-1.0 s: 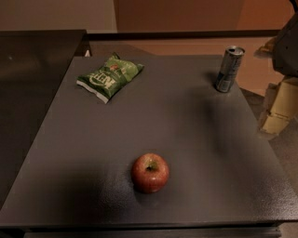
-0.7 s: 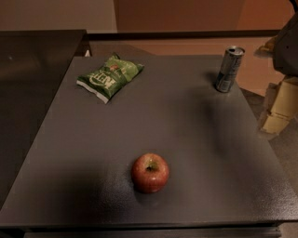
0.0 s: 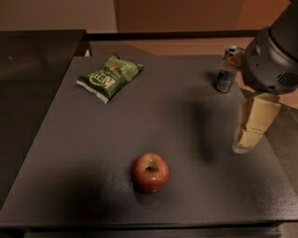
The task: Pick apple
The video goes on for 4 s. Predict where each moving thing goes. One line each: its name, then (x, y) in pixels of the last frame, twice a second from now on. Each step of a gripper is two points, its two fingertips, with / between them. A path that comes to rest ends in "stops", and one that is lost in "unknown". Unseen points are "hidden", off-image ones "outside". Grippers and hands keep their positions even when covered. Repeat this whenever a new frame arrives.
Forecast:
red apple: (150, 173) (150, 173) (150, 173) (150, 173) (150, 172) (149, 170) (150, 162) (150, 147) (149, 122)
robot gripper: (221, 66)/(239, 151) (191, 85)/(215, 170) (164, 103)/(193, 190) (147, 117)/(179, 203) (139, 132)/(165, 202) (135, 149)/(153, 195) (134, 147)/(148, 186) (134, 132)/(147, 171) (133, 106)/(145, 145)

